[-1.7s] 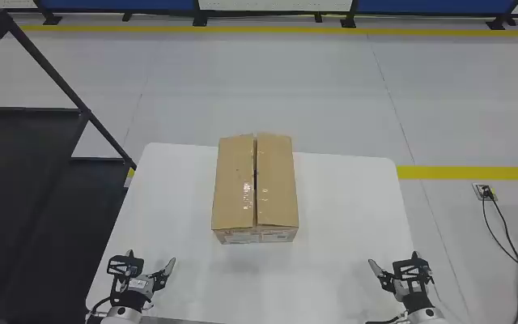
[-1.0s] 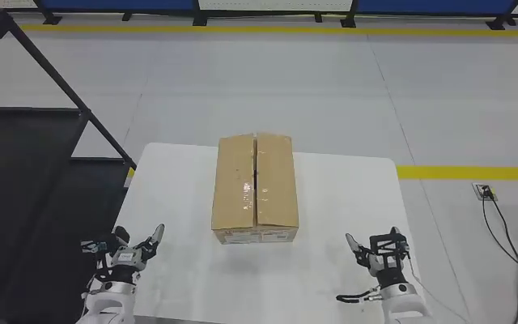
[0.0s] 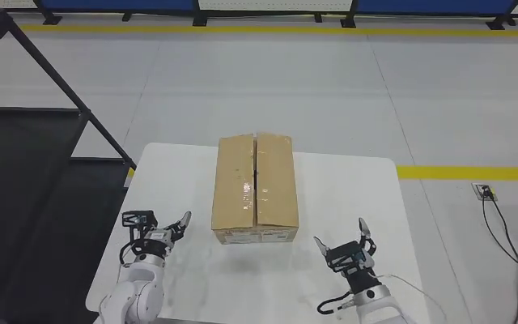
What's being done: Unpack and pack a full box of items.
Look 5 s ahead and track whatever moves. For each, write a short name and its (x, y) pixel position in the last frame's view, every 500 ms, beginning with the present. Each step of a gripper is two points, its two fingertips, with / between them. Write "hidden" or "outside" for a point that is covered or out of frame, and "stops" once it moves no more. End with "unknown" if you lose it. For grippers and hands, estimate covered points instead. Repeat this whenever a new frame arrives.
brown cardboard box: (255, 190) (257, 190) (259, 190) (263, 190) (265, 188) (265, 187) (265, 186) (266, 186) (263, 189) (261, 193) (263, 196)
robot's left gripper: (147, 215)/(191, 213) (159, 212)/(203, 213) (180, 213)/(223, 219) (194, 212)/(236, 224) (199, 212)/(241, 226) (192, 215)/(235, 227) (191, 216)/(234, 228) (182, 217)/(226, 226) (178, 214)/(222, 223) (175, 212)/(220, 221) (188, 218)/(229, 238)
robot's right gripper: (310, 241)/(361, 218) (302, 239)/(354, 215) (294, 244)/(341, 214) (282, 238)/(323, 210) (276, 221)/(316, 198) (283, 216)/(319, 194) (286, 213)/(322, 192) (286, 202)/(309, 188) (292, 199)/(292, 199) (294, 204)/(295, 203) (300, 205)/(301, 205)

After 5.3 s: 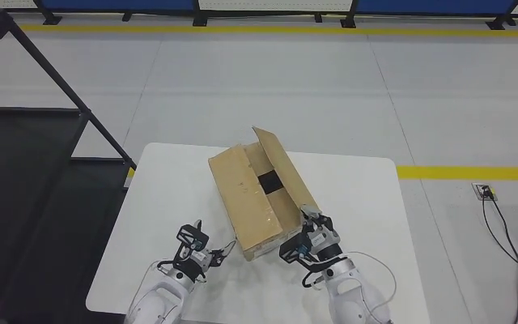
brown cardboard box: (264, 196) (266, 195) (267, 195) (269, 194) (269, 194) (269, 194) (269, 194) (269, 194) (269, 194) (270, 190) (272, 189)
robot's left gripper: (195, 220)/(236, 243) (206, 220)/(246, 246) (225, 220)/(262, 252) (239, 219)/(276, 253) (157, 202)/(204, 212) (143, 199)/(188, 201) (147, 176)/(190, 174) (150, 159)/(193, 157) (159, 156)/(201, 158) (169, 157)/(210, 162) (179, 162)/(219, 172)
robot's right gripper: (298, 207)/(303, 203) (294, 227)/(337, 200) (308, 238)/(358, 208) (312, 240)/(365, 211) (308, 231)/(363, 203) (312, 231)/(369, 204) (304, 243)/(350, 210) (276, 262)/(320, 229) (265, 254)/(309, 227) (278, 242)/(324, 220) (285, 245)/(332, 217)

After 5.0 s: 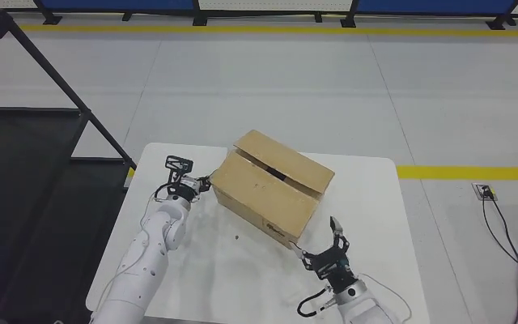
brown cardboard box: (272, 189) (277, 192) (279, 197) (284, 198) stops
clear packing tape strip: (231, 151) (229, 154) (226, 157) (220, 169) (220, 169) (220, 169) (220, 169) (215, 167) (209, 169) (205, 178) (205, 181)
robot's left gripper: (179, 162)/(219, 172) (187, 169)/(225, 183) (192, 178)/(229, 196) (201, 186)/(235, 212) (182, 181)/(220, 201) (188, 166)/(225, 183) (188, 158)/(226, 173) (177, 154)/(218, 166) (165, 159)/(208, 167) (157, 171)/(200, 176) (158, 185)/(201, 191)
robot's right gripper: (285, 245)/(332, 217) (308, 241)/(357, 212) (318, 240)/(366, 209) (319, 239)/(367, 209) (321, 237)/(369, 208) (331, 244)/(382, 216) (334, 249)/(385, 221) (332, 247)/(382, 219) (329, 244)/(378, 215) (329, 242)/(379, 212) (327, 241)/(377, 210)

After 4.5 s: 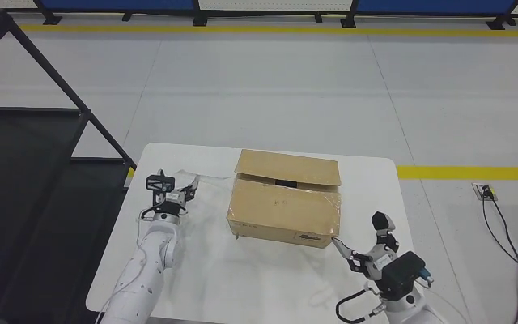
robot's left gripper: (157, 171)/(200, 176) (158, 185)/(201, 191) (153, 188)/(196, 192) (138, 192)/(181, 186) (129, 200)/(172, 187) (165, 183)/(204, 192) (183, 171)/(219, 187) (175, 164)/(214, 174) (160, 171)/(202, 170) (147, 179)/(188, 169) (134, 188)/(176, 174)
robot's right gripper: (329, 242)/(379, 212) (327, 241)/(377, 210) (329, 242)/(378, 212) (328, 242)/(377, 211) (326, 240)/(375, 208) (325, 238)/(373, 206) (330, 240)/(379, 210) (329, 237)/(378, 209) (328, 235)/(377, 206) (327, 234)/(376, 204) (322, 232)/(370, 201)

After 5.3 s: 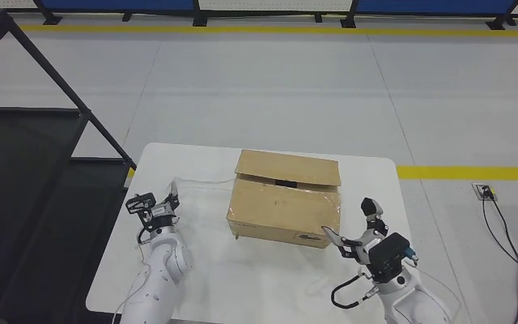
brown cardboard box: (284, 198) (284, 198) (284, 198) (284, 198) (284, 198) (284, 198) (284, 198) (284, 198) (284, 199) (284, 202) (282, 212)
clear packing tape strip: (203, 185) (200, 189) (197, 194) stops
robot's left gripper: (133, 197)/(176, 182) (130, 206)/(173, 191) (118, 218)/(160, 197) (115, 227)/(156, 204) (105, 210)/(149, 187) (122, 190)/(171, 193) (138, 188)/(179, 191) (157, 189)/(181, 199) (164, 188)/(189, 197) (175, 184)/(200, 190) (208, 203)/(233, 221)
robot's right gripper: (319, 231)/(367, 198) (318, 231)/(366, 198) (317, 233)/(365, 199) (317, 235)/(365, 200) (317, 231)/(363, 197) (324, 220)/(366, 188) (332, 207)/(358, 185) (335, 199)/(343, 193) (349, 200)/(338, 192) (349, 241)/(332, 216) (341, 290)/(332, 247)

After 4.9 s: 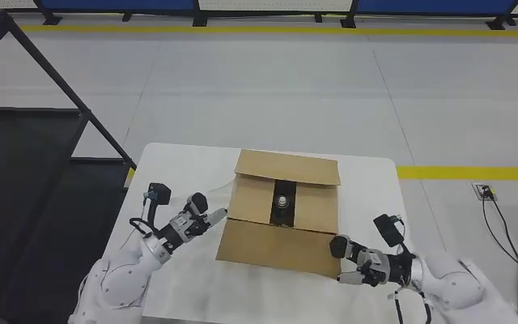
brown cardboard box: (282, 212) (282, 213) (282, 213) (282, 214) (282, 212) (284, 202) (282, 207) (276, 214) (274, 214) stops
dark bottle with silver cap: (282, 206) (282, 206) (282, 206) (282, 206) (282, 206) (282, 206) (280, 207) (276, 212) stops
robot's left gripper: (201, 196)/(226, 211) (219, 219)/(244, 244) (218, 221)/(243, 245) (214, 225)/(241, 248) (216, 225)/(242, 247) (214, 227)/(240, 249) (211, 231)/(237, 252) (203, 226)/(226, 247) (181, 216)/(209, 226) (180, 210)/(213, 217) (191, 214)/(224, 224)
robot's right gripper: (340, 283)/(331, 242) (374, 225)/(346, 215) (375, 210)/(347, 208) (346, 169)/(328, 196) (339, 135)/(323, 162) (312, 114)/(319, 139) (301, 120)/(318, 143) (290, 126)/(306, 151) (289, 123)/(296, 147) (278, 140)/(285, 159) (268, 172)/(278, 187)

